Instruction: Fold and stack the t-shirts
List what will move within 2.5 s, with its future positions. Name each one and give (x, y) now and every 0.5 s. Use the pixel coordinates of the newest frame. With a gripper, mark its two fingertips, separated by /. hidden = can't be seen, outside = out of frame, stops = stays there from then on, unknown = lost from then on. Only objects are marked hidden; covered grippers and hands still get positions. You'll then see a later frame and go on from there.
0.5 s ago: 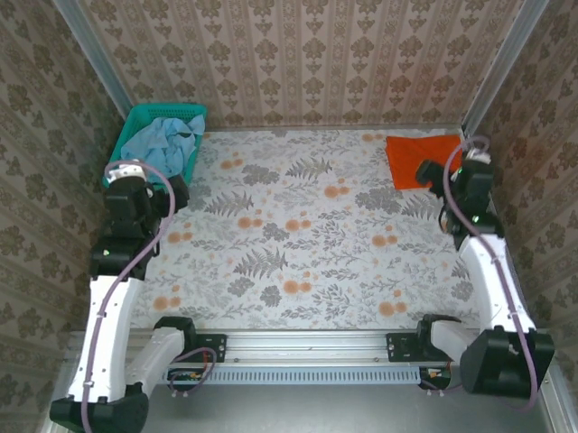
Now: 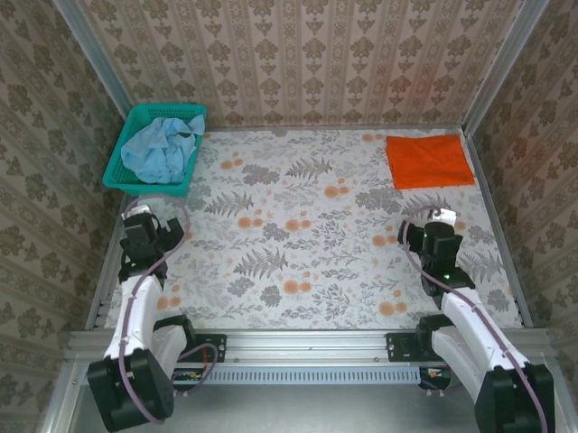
robot's left gripper: (137, 239)/(170, 225) (160, 230)/(191, 224) (167, 209)/(198, 206) (173, 206)/(204, 205) stops
robot's right gripper: (411, 223)/(444, 232) (398, 214)/(430, 219) (391, 202)/(423, 204) (391, 192)/(422, 193) (391, 196)/(422, 198) (391, 198)/(422, 200)

